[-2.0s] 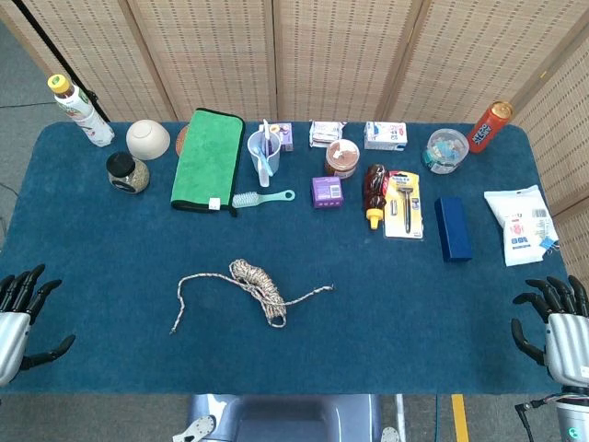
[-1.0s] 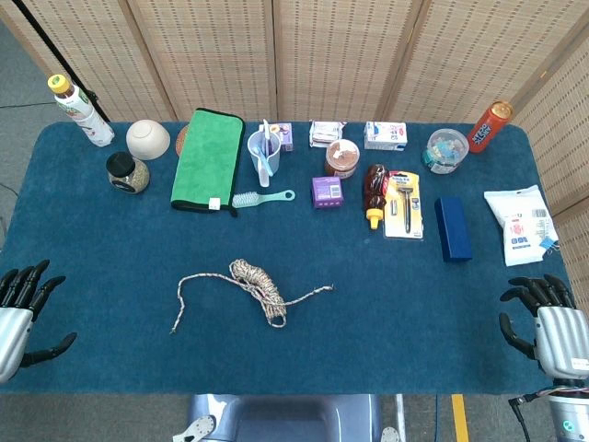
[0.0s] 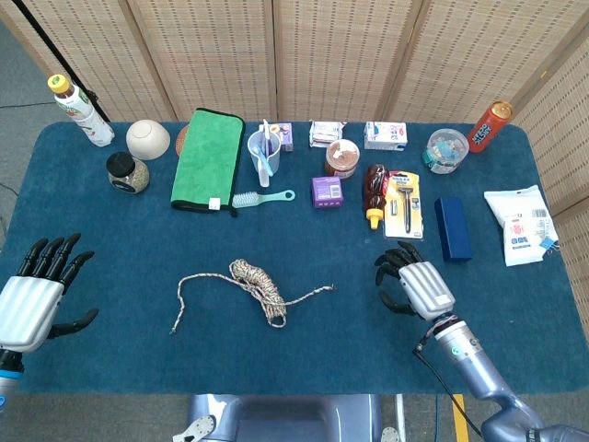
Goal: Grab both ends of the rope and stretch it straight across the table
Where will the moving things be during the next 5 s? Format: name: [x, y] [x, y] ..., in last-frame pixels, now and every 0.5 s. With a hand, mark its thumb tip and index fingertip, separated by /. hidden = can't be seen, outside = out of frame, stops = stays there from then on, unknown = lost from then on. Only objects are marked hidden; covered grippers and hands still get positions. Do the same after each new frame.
left robot hand: [97, 310]/[93, 253] [90, 309]/[85, 252] [83, 309]/[77, 252] [79, 311]/[72, 254] [77, 312]/[70, 255] [75, 312]/[68, 255] [74, 311]/[66, 254] [75, 310]/[68, 253] [121, 315]/[131, 262] [158, 314]/[178, 290] [165, 317]/[184, 294]
right robot hand: [381, 292]/[377, 283] [356, 289]/[349, 274] [338, 287]/[333, 276] [331, 288]/[326, 280] [331, 288]/[327, 282] [329, 289]/[326, 284] [328, 289]/[324, 284] [335, 283]/[331, 277] [344, 284]/[341, 278] [348, 284]/[344, 278] [349, 285]/[346, 279]

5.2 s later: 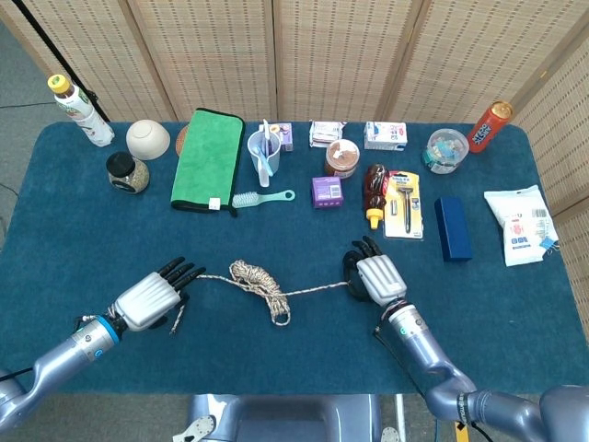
beige patterned rope bundle: [260, 287] [260, 287] [261, 287] [261, 287] [261, 287] [263, 286] [264, 286] [264, 286] [263, 286] [264, 284] [269, 278]
left robot hand: [168, 318]/[187, 296] [169, 317]/[188, 295] [177, 310]/[194, 292] [181, 307]/[196, 292] [181, 307]/[197, 292] [185, 305]/[200, 292] [189, 303]/[201, 292] [188, 301]/[199, 294] [187, 298]/[196, 292] [186, 288]/[192, 283] [183, 277]/[188, 271]
right robot hand: [349, 285]/[346, 280] [349, 285]/[346, 280] [349, 285]/[347, 280] [350, 285]/[347, 280] [351, 285]/[348, 280] [353, 284]/[350, 279] [354, 284]/[352, 278] [353, 285]/[350, 279] [352, 284]/[350, 279] [357, 281]/[355, 276] [366, 275]/[363, 269]

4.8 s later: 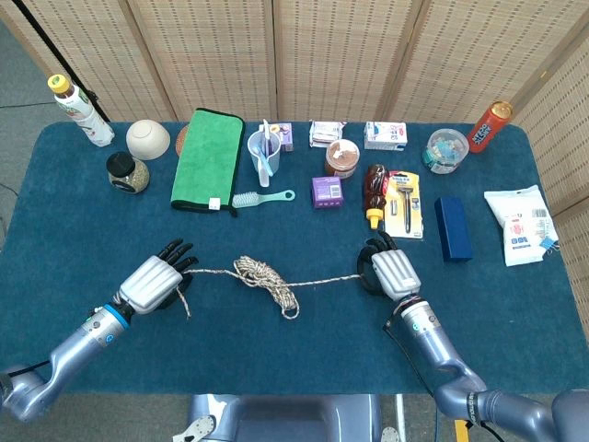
beige patterned rope bundle: [266, 281] [272, 274] [272, 272] [260, 264] [247, 258] [251, 253] [250, 245] [258, 246] [264, 246] [271, 247] [271, 249]
left robot hand: [186, 280]/[190, 274] [179, 273]/[184, 265] [156, 260]/[162, 251] [130, 245]/[134, 238] [109, 236]/[113, 228] [93, 229]/[96, 222] [81, 225]/[85, 218] [70, 221]/[74, 215] [56, 218]/[59, 213] [41, 215]/[45, 209] [37, 212]/[40, 205]
right robot hand: [362, 278]/[359, 273] [372, 270]/[370, 264] [390, 262]/[388, 256] [413, 254]/[412, 249] [430, 250]/[430, 244] [447, 246]/[447, 241] [460, 245]/[461, 239] [477, 243]/[478, 238] [491, 243]/[491, 238] [502, 243]/[504, 237] [503, 243]/[505, 237]

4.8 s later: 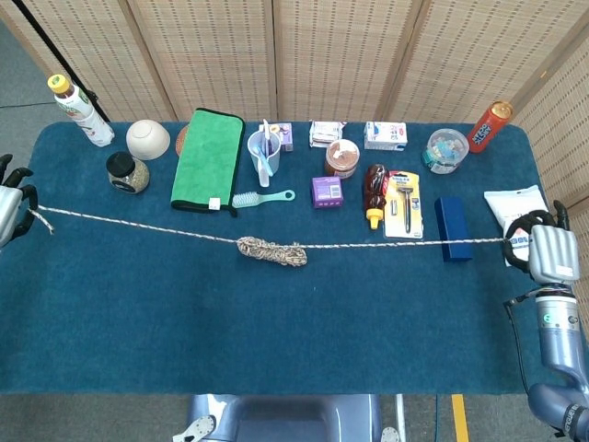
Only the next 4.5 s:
beige patterned rope bundle: [271, 247] [271, 252] [273, 266] [276, 271] stops
left robot hand: [32, 212]/[36, 205] [44, 212]/[47, 205] [88, 219]/[92, 213] [135, 229]/[138, 223] [168, 242]/[173, 236] [179, 247]/[184, 241] [177, 255]/[193, 222] [166, 260]/[185, 206] [151, 265]/[162, 204] [118, 277]/[116, 211]
right robot hand: [506, 242]/[508, 237] [499, 244]/[501, 238] [474, 246]/[475, 240] [448, 252]/[449, 246] [425, 260]/[425, 254] [416, 264]/[417, 259] [419, 271]/[417, 238] [428, 285]/[427, 224] [433, 289]/[437, 223] [451, 288]/[461, 221]

